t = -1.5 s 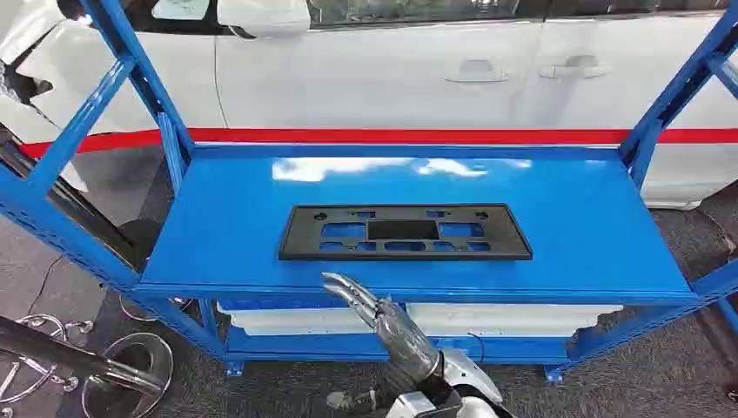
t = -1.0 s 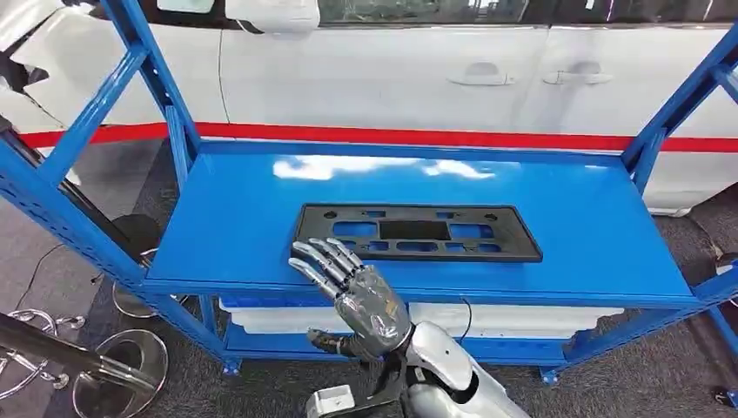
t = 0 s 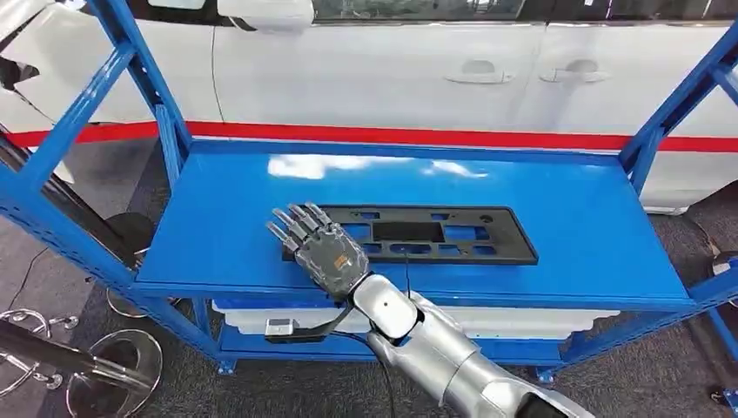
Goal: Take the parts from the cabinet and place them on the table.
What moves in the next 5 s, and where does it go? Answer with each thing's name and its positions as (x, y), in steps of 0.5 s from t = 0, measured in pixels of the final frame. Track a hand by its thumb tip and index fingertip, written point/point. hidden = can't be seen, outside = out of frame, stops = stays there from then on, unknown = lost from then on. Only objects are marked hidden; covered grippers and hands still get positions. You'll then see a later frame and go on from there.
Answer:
black license plate holder: (409, 234) (417, 231) (425, 228) (433, 226) (441, 229) (429, 223) (393, 206) (377, 267) (366, 324) (363, 364) (352, 385)
robot hand: (307, 266)/(268, 224) (336, 259)/(307, 223) (365, 252)/(347, 222) (390, 246)/(381, 221) (399, 249)/(388, 221) (401, 245)/(388, 215) (409, 238)/(398, 211) (415, 293)/(420, 275) (386, 357)/(386, 347) (373, 388)/(358, 375) (371, 410)/(355, 401)

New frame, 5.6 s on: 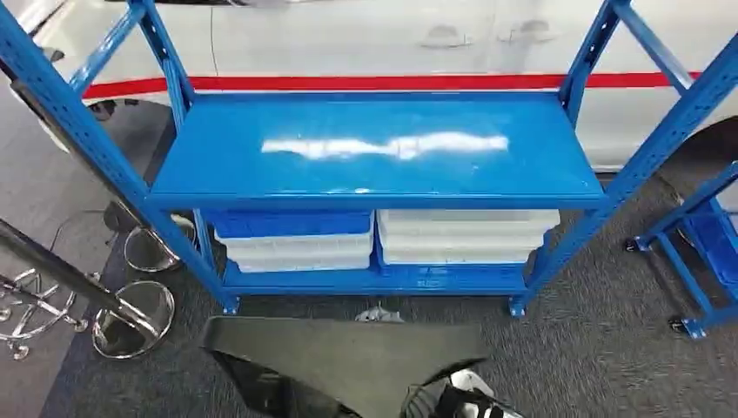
black license plate holder: (346, 387) (346, 392) (346, 398) (357, 409) (375, 412) (362, 409) (353, 408) (348, 403) (356, 391) (363, 386) (379, 396)
robot hand: (381, 393)/(362, 370) (382, 389)/(359, 369) (383, 386)/(356, 368) (387, 394)/(356, 380) (388, 405)/(359, 393) (380, 404)/(351, 394) (377, 405)/(349, 395) (381, 394)/(353, 382) (394, 375)/(365, 359) (397, 371)/(368, 355) (401, 382)/(371, 366)

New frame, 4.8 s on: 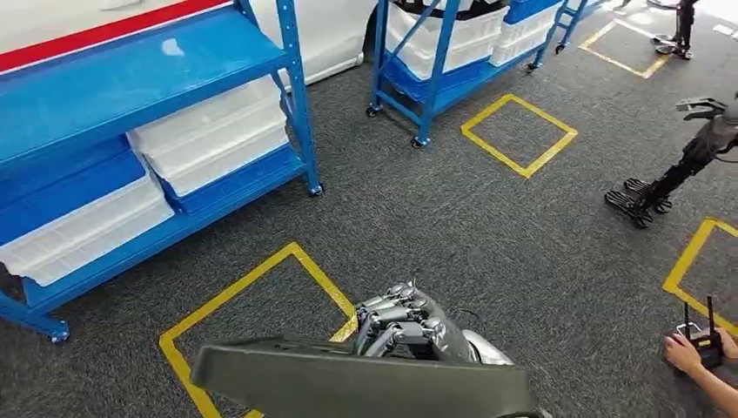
black license plate holder: (363, 393) (404, 402) (432, 405) (421, 405) (423, 402) (432, 399) (434, 397) (441, 399) (452, 399) (461, 391) (461, 380)
robot hand: (393, 376)/(363, 361) (413, 389)/(383, 374) (427, 403)/(397, 390) (420, 395)/(390, 382) (419, 389)/(388, 375) (428, 384)/(397, 369) (428, 383)/(399, 369) (437, 390)/(407, 376) (443, 396)/(413, 383) (451, 379)/(421, 365) (453, 365)/(423, 350)
human hand on the left: (678, 335)/(666, 338) (625, 278)/(616, 283) (568, 238)/(562, 242) (522, 214)/(517, 219) (474, 198)/(467, 203) (428, 181)/(421, 185) (381, 170)/(374, 174) (330, 170)/(322, 175) (280, 179)/(272, 183) (235, 195)/(227, 200) (190, 213)/(182, 220)
human hand on the right: (716, 334)/(715, 327) (656, 270)/(656, 264) (593, 226)/(592, 221) (542, 197)/(540, 192) (492, 181)/(489, 175) (447, 162)/(444, 157) (395, 153)/(391, 148) (340, 151)/(336, 147) (286, 159)/(282, 155) (237, 173)/(232, 169) (190, 190)/(185, 187)

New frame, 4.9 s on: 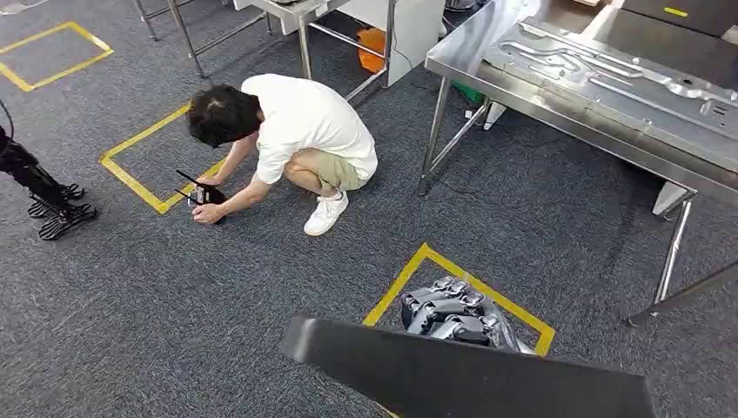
black license plate holder: (461, 382) (460, 373) (448, 361) (437, 348) (432, 341) (438, 338) (446, 336) (450, 336) stops
robot hand: (453, 366)/(423, 351) (454, 363)/(423, 346) (446, 354)/(416, 336) (439, 346)/(408, 327) (436, 342)/(405, 324) (440, 341)/(408, 322) (444, 341)/(413, 322) stops
human hand on the left: (201, 207)/(193, 212) (150, 241)/(142, 248) (94, 277)/(86, 286) (39, 330)/(31, 341) (5, 373)/(3, 387) outside outside outside outside outside outside
human hand on the right: (201, 184)/(196, 180) (145, 217)/(140, 214) (85, 251)/(78, 250) (26, 301)/(21, 303) outside outside outside outside outside outside outside

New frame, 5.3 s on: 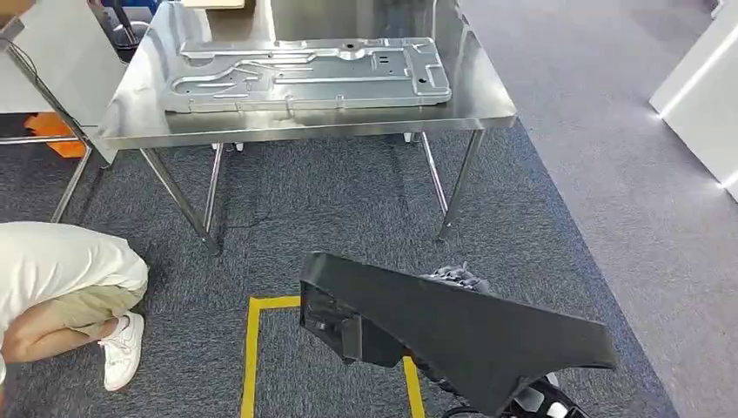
black license plate holder: (450, 333) (449, 329) (449, 328) (448, 328) (447, 329) (454, 334) (460, 340) (467, 345) (474, 358) (529, 259) (556, 183)
robot hand: (449, 343)/(417, 324) (449, 342)/(417, 323) (449, 341)/(417, 323) (449, 341)/(417, 322) (449, 342)/(417, 323) (454, 343)/(423, 324) (459, 345)/(429, 325) (465, 346)/(435, 326) (471, 354)/(442, 333) (511, 286)/(502, 267) (530, 208)/(519, 185)
bystander's hand: outside outside outside outside (70, 18)/(74, 27) (66, 25)/(70, 34) (62, 32)/(65, 41) (58, 39)/(61, 48) (51, 37)/(54, 47) (50, 50)/(53, 59) (50, 54)/(54, 63)

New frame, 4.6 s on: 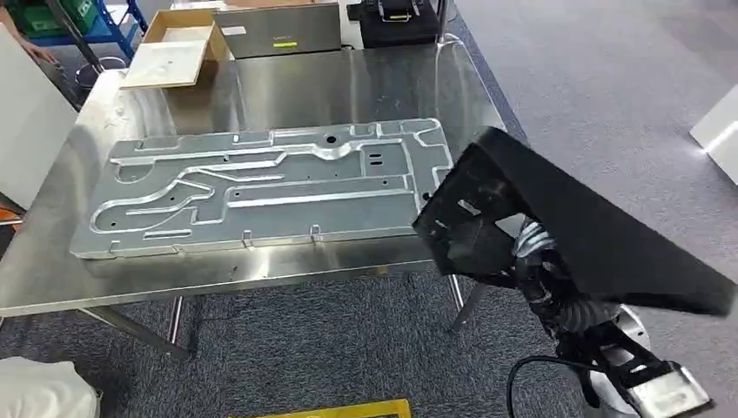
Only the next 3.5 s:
black license plate holder: (542, 233) (559, 170) (560, 126) (497, 154) (434, 182) (434, 200) (432, 199) (447, 196)
robot hand: (520, 269)/(517, 251) (532, 193)/(519, 168) (528, 138)/(507, 109) (457, 164)/(438, 141) (386, 189)/(368, 172) (376, 200)/(348, 173) (374, 198)/(353, 146) (407, 196)/(426, 80)
bystander's hand: (50, 53)/(53, 62) (50, 54)/(54, 63) (49, 55)/(53, 64) (41, 59)/(45, 69) (33, 62)/(37, 73) (31, 52)/(35, 61) (31, 55)/(34, 65) (33, 46)/(37, 55)

